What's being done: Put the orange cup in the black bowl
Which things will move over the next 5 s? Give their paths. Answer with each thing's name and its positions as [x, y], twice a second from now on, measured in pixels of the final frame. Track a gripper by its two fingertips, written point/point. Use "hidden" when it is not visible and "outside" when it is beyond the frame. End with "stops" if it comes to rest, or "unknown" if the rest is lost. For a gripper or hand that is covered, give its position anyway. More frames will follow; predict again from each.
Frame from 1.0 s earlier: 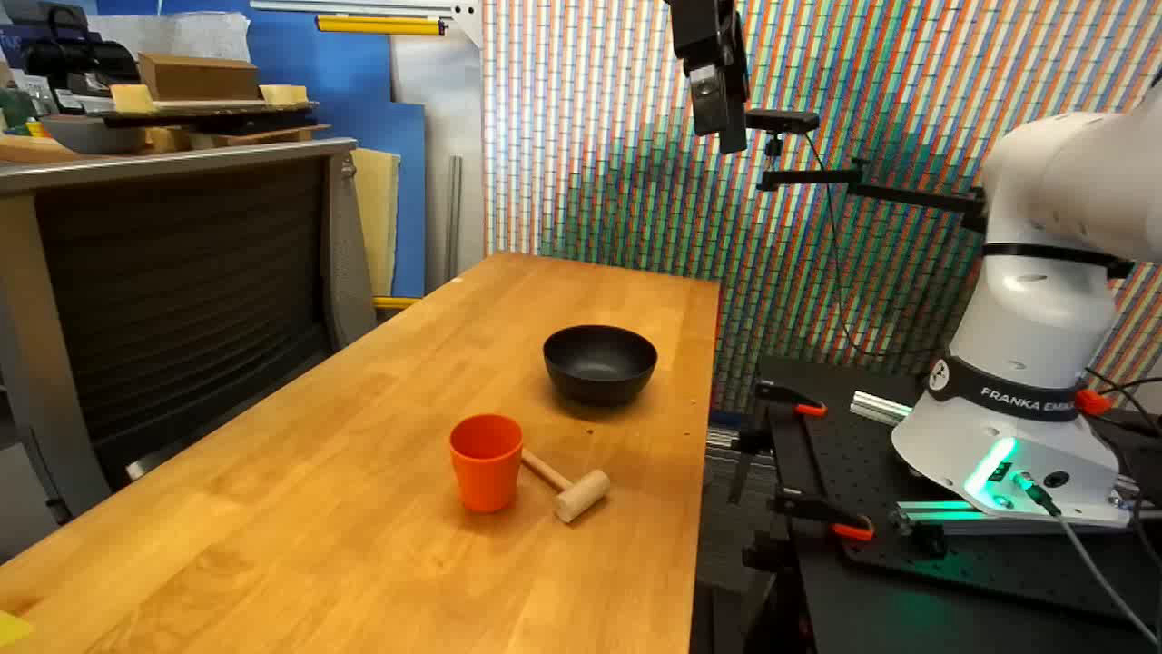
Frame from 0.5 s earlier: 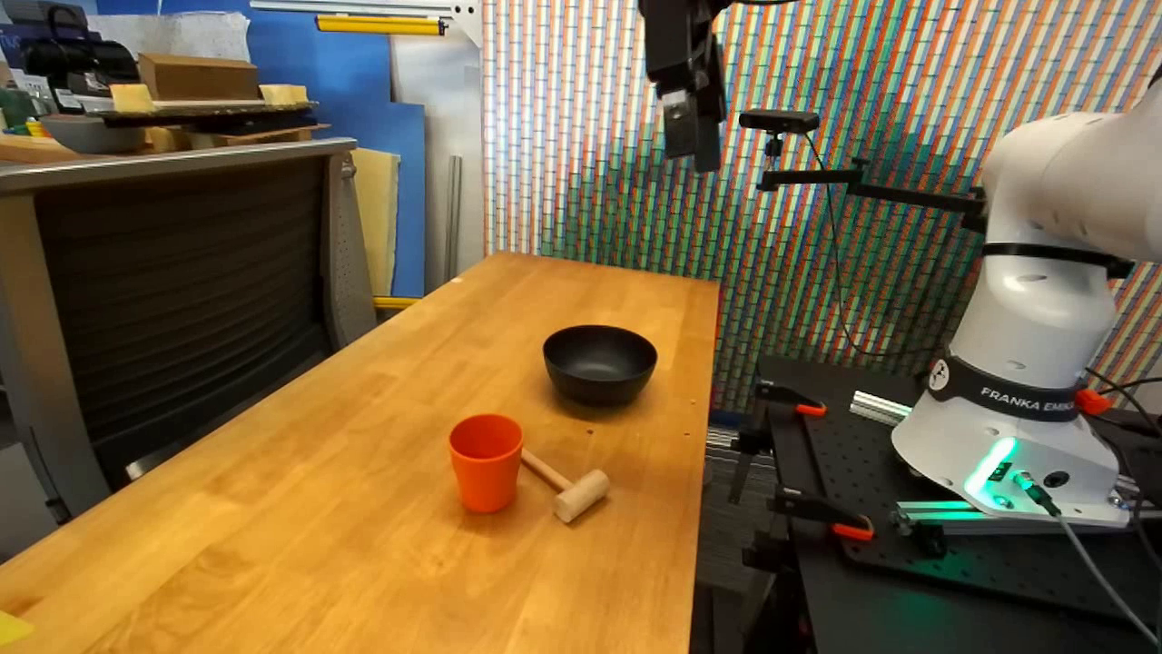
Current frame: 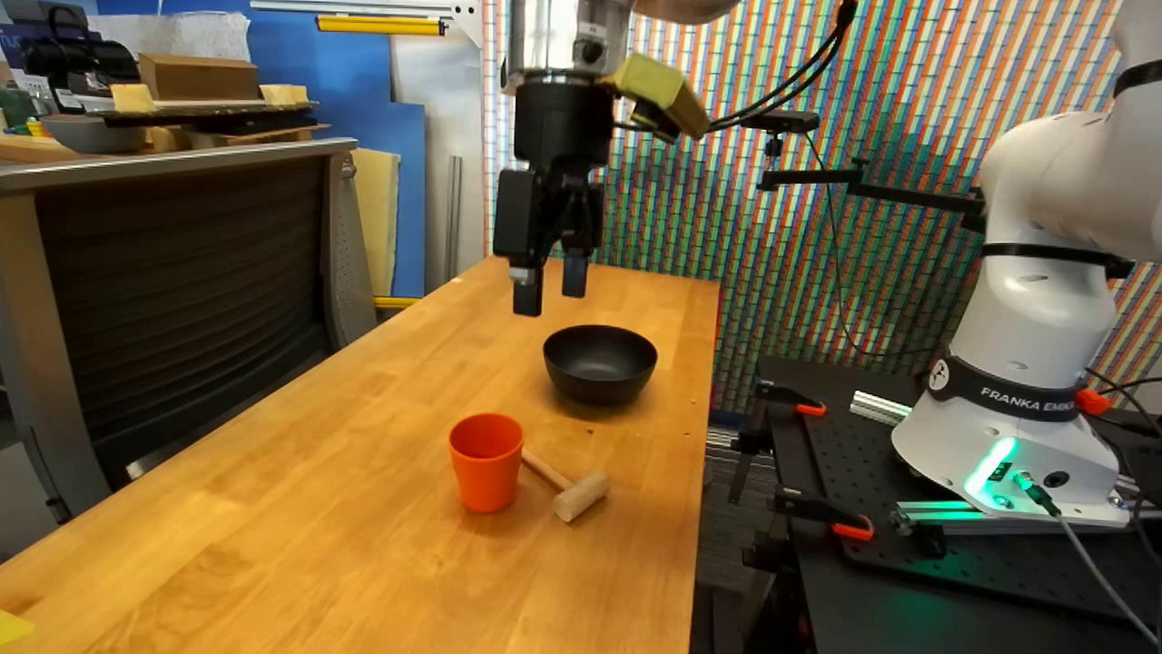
orange cup: [487, 461] [487, 461] [487, 461] [489, 458] [494, 451] [491, 401] [532, 341] [617, 299] [607, 328] [594, 358] [594, 363]
gripper: [573, 294]/[532, 311] [565, 358]/[529, 396] [552, 405]/[524, 460] [505, 407]/[475, 466] [500, 438]/[484, 472] [483, 435]/[482, 438] [500, 277]/[497, 280] [600, 294]/[598, 296] [595, 355]/[593, 357] [582, 356]/[571, 362] [588, 329]/[553, 350]

